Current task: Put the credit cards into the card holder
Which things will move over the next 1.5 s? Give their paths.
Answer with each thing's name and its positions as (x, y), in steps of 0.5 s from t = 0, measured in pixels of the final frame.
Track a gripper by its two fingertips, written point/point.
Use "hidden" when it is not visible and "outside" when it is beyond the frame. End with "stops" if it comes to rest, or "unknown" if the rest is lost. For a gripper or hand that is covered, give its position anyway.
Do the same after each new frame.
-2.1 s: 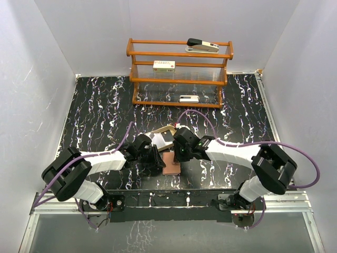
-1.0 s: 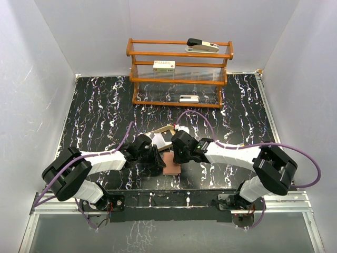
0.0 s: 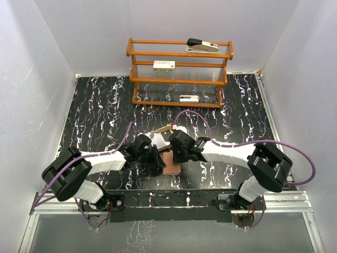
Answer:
robot's left gripper: (163, 166)/(165, 165) (159, 166)/(163, 165) (145, 138)/(162, 134) (127, 137)/(145, 134)
robot's right gripper: (174, 161)/(175, 161) (173, 158)/(177, 157) (169, 133)/(190, 130) (184, 131)/(203, 130)

